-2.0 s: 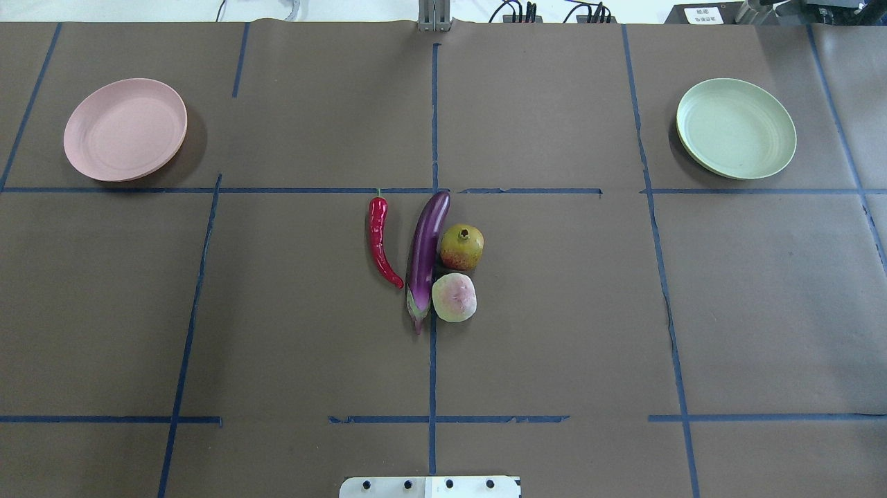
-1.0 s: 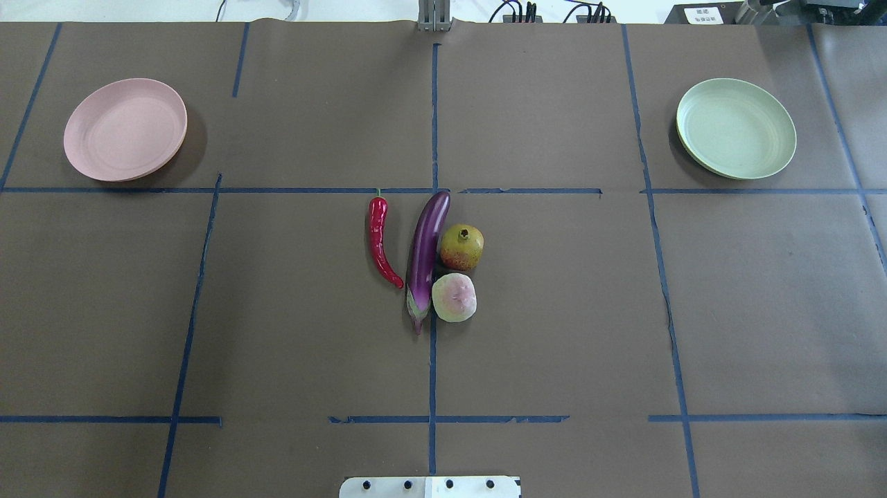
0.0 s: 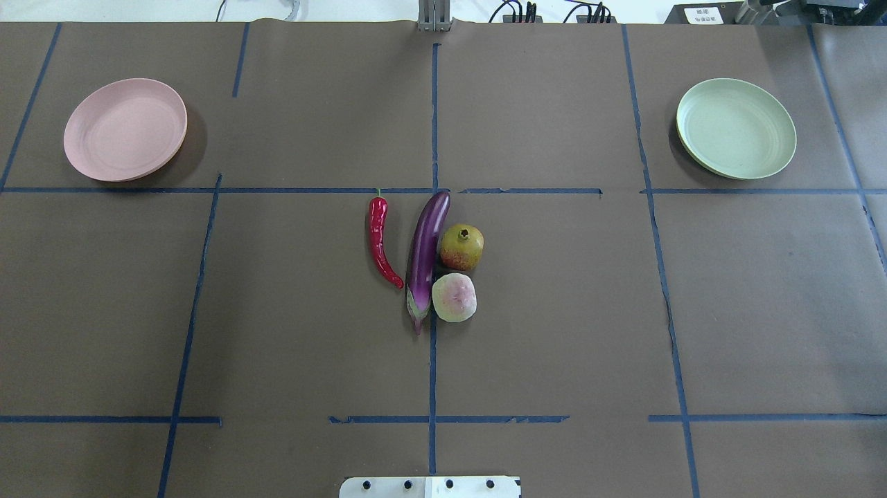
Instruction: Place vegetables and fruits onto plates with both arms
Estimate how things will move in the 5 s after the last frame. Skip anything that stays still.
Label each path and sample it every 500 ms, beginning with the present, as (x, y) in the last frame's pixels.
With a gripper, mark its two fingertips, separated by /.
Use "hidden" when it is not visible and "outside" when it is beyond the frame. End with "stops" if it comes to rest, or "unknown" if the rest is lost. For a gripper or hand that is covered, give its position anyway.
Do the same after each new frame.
green-red pomegranate: (462, 248) (462, 248) (462, 248) (462, 248) (462, 248) (462, 248) (462, 248) (462, 248) (467, 247) (529, 209) (657, 149)
robot's right gripper: outside outside outside (804, 235)/(855, 236) (604, 241)/(656, 252) (464, 253)/(516, 268) (443, 253)/(494, 266) (445, 243)/(493, 255) (447, 242)/(486, 252) (503, 202)/(542, 213) (636, 148)/(678, 148)

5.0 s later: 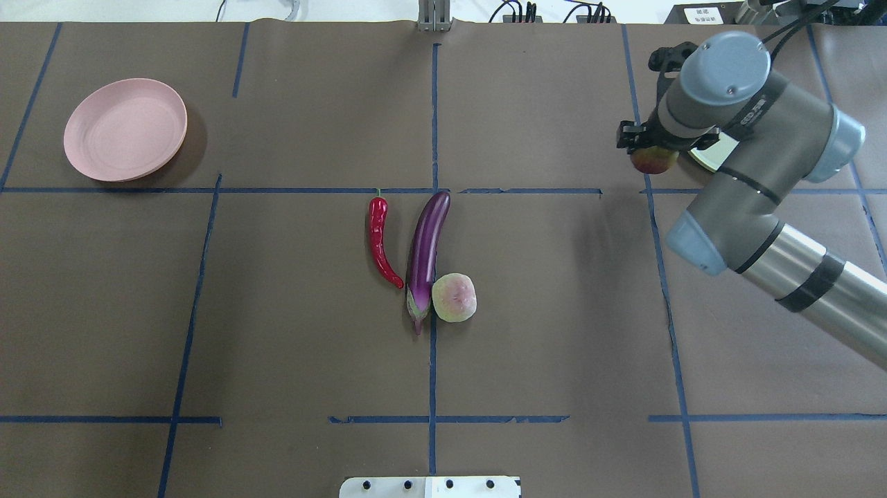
green-red pomegranate: (653, 151) (729, 127) (769, 122) (771, 127) (769, 129) (769, 129) hidden hidden hidden (769, 129) (769, 129)
purple eggplant: (425, 257) (425, 257) (425, 257) (425, 257) (425, 257) (425, 249) (425, 231) (402, 206) (279, 153) (155, 100) (112, 104)
robot's left gripper: outside outside (94, 192)/(142, 197) (253, 198)/(303, 201) (368, 230)/(420, 233) (401, 245)/(450, 248) (418, 252)/(445, 253) (400, 191)/(418, 189) (272, 124)/(290, 122) (147, 93)/(166, 95) (90, 93)/(123, 98)
robot's right gripper: (628, 151)/(670, 152) (724, 118)/(766, 116) (751, 123)/(793, 122) (727, 116)/(777, 116) (695, 111)/(743, 118) (649, 139)/(696, 155) (621, 169)/(669, 187) (547, 217)/(597, 234) (471, 261)/(523, 280) (443, 277)/(496, 293) (439, 286)/(491, 300)

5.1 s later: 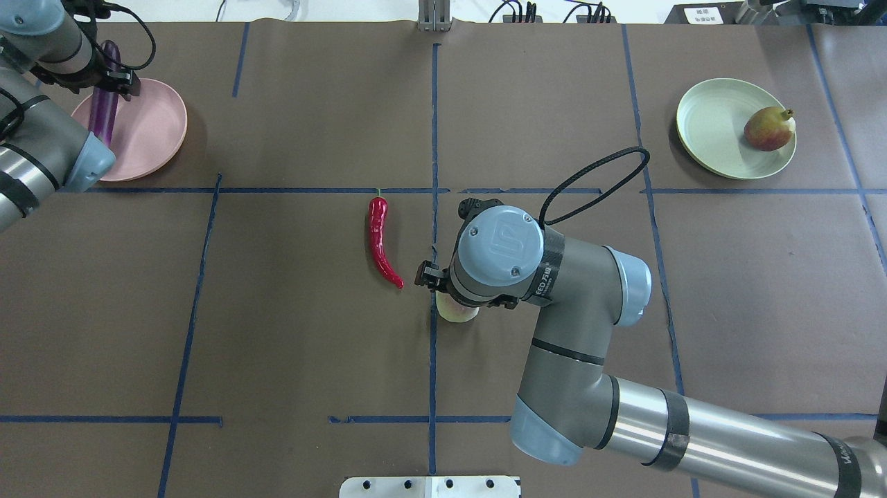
pale pink peach: (457, 297) (456, 297) (449, 294) (532, 220) (616, 146) (658, 122) (685, 114) (713, 107) (723, 104) stops
red chili pepper: (381, 242) (381, 242) (381, 242) (381, 242) (381, 242) (381, 242) (381, 242) (381, 242) (377, 226) (371, 199) (277, 122)
robot's left gripper: (84, 91)/(126, 97) (80, 85)/(135, 93) (129, 98)/(182, 100) (232, 153)/(281, 146) (292, 200)/(339, 187) (328, 228)/(375, 214) (344, 259)/(391, 247) (357, 245)/(400, 238) (363, 243)/(393, 240) (365, 209)/(377, 207) (272, 124)/(284, 122)
robot's right gripper: (436, 288)/(488, 301) (431, 290)/(481, 302) (426, 286)/(470, 296) (470, 231)/(511, 240) (590, 141)/(631, 145) (682, 95)/(724, 98) (710, 96)/(752, 98) (705, 91)/(759, 92) (692, 86)/(746, 89) (691, 98)/(745, 102) (697, 150)/(750, 158)

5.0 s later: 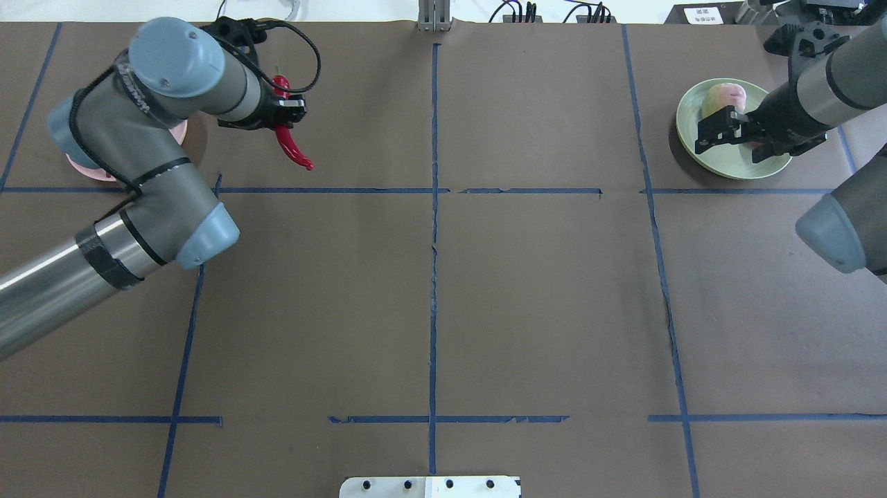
red chili pepper: (286, 124) (165, 99) (137, 122) stops
robot's left gripper: (280, 128)/(292, 126) (151, 97)/(164, 98) (120, 114)/(146, 116) (107, 100)/(155, 102) (5, 72)/(56, 75) outside outside outside outside outside outside
robot's right gripper: (696, 147)/(749, 154) (705, 168)/(758, 176) (705, 165)/(758, 173) (714, 157)/(768, 165) (808, 143)/(867, 148) outside outside outside outside outside outside

